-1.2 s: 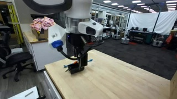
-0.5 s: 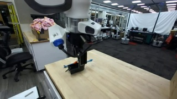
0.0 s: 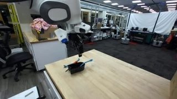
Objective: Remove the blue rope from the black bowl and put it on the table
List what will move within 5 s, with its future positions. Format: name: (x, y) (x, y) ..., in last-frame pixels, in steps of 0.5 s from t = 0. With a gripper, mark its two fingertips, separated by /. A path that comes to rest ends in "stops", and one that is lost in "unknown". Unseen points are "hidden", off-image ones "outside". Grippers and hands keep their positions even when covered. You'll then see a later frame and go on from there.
black robot gripper: (80, 57)/(82, 53) (79, 57)/(80, 54) (79, 60)/(81, 57) (80, 63)/(82, 60) (81, 65)/(83, 62) (82, 66)/(83, 62) (83, 66)/(84, 63) (83, 66)/(84, 64) (83, 65)/(84, 64) (83, 64)/(83, 63) (82, 63)/(83, 62)

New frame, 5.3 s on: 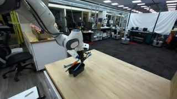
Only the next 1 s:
blue rope: (82, 62) (93, 62) (101, 63)
black robot gripper: (82, 63)/(83, 62) (92, 64)/(93, 62) (101, 65)/(101, 63)

